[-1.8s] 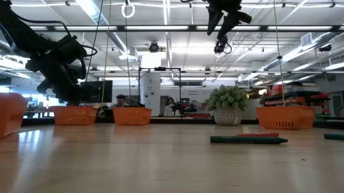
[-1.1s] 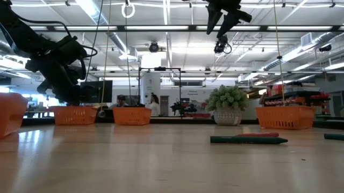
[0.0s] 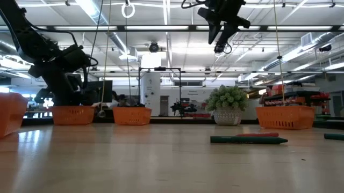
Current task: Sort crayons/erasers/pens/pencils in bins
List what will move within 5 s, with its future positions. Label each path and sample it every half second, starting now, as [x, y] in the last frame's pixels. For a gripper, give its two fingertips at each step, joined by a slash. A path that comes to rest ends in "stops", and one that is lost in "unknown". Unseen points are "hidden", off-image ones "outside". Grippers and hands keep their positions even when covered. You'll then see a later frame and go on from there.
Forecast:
red crayon: [257, 135] [257, 135] [257, 135] [257, 135] [257, 135] [257, 135] [257, 135] [257, 135] [228, 133] [200, 132] [177, 130]
robot's left gripper: [74, 115]/[77, 115] [78, 111]/[85, 112] [78, 94]/[89, 94] [94, 69]/[104, 67] [99, 54]/[106, 51] [117, 23]/[118, 16] [116, 11]/[116, 2] [116, 1]/outside outside outside outside
robot's right gripper: [210, 44]/[219, 45] [209, 46]/[218, 47] [205, 46]/[213, 48] [210, 68]/[220, 72] [219, 87]/[228, 93] [229, 83]/[233, 89] [275, 87]/[261, 94] [260, 101]/[250, 104] [273, 134]/[259, 135] [275, 132]/[261, 132] [207, 114]/[203, 114]

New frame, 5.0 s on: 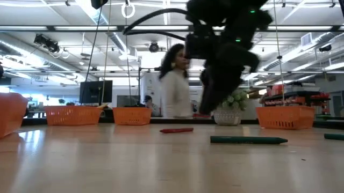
red crayon: [177, 130] [167, 129] [161, 129] [158, 129] [157, 129] [156, 128] [157, 128] [158, 128] [159, 128] [163, 109] [153, 80]
robot's right gripper: [207, 114]/[203, 114] [175, 112]/[174, 111] [177, 126]/[174, 125] [176, 132]/[173, 130] [175, 132]/[172, 130] [167, 121]/[164, 119] [170, 131]/[166, 130] [169, 132]/[168, 131] [167, 131]/[168, 131] [168, 111]/[169, 112] [157, 74]/[158, 75]

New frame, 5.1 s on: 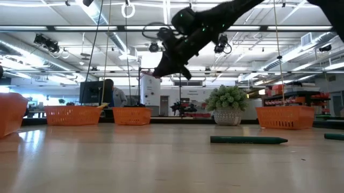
red crayon: [150, 75] [145, 90] [144, 93] [140, 90] [138, 84] [141, 75] stops
robot's left gripper: outside outside outside outside [113, 51]/[118, 47] [134, 58]/[140, 48] [132, 70]/[141, 59] [135, 77]/[144, 67] [139, 77]/[147, 68] [141, 78]/[148, 69] [141, 77]/[148, 70]
robot's right gripper: [153, 75]/[154, 76] [142, 88]/[143, 89] [143, 91]/[144, 93] [141, 88]/[142, 90] [137, 81]/[138, 83] [142, 75]/[142, 76] stops

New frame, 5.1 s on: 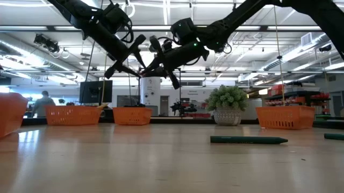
robot's left gripper: [142, 77]/[148, 70] [143, 75]/[144, 73] [135, 80]/[137, 79] [132, 83]/[133, 82] [150, 49]/[150, 48] outside outside outside [221, 46]/[221, 35] [222, 100]/[226, 94] [218, 118]/[217, 117]
robot's right gripper: [141, 73]/[142, 75] [140, 73]/[142, 76] [136, 64]/[138, 72] [137, 59]/[140, 67] [201, 53]/[204, 59] [223, 11]/[226, 19] outside outside outside outside outside

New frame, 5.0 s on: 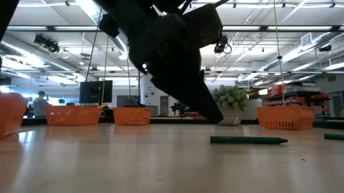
dark green crayon: [248, 140] [248, 140] [248, 140] [248, 140] [244, 139] [223, 128] [184, 102] [161, 93] [147, 107] [136, 120] [128, 127]
robot's left gripper: [218, 119]/[218, 118] [224, 113]/[226, 111] [229, 127]/[232, 127] [227, 143]/[230, 146] [217, 151]/[218, 152] [201, 130]/[202, 130] [171, 92]/[171, 92] [152, 92]/[153, 91] [145, 90]/[145, 90] [138, 84]/[139, 83] [122, 58]/[121, 56]
robot's right gripper: outside outside outside outside outside outside outside outside outside outside/[249, 3] [245, 1]/[249, 5]

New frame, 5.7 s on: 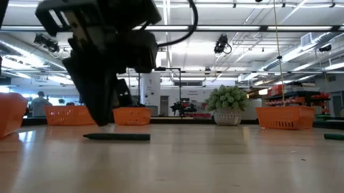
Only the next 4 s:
dark green crayon: [117, 137] [103, 142] [87, 147] [76, 152] [89, 148] [124, 137] [128, 131] [123, 128] [121, 128]
robot's left gripper: [100, 120]/[96, 116] [115, 133]/[114, 132] [71, 67]/[71, 67] [64, 151]/[63, 150] [86, 162]/[85, 162] [123, 143]/[122, 143] [125, 96]/[123, 93] [125, 110]/[125, 107] [121, 126]/[122, 127]
robot's right gripper: outside/[257, 2] outside outside outside outside outside outside outside outside

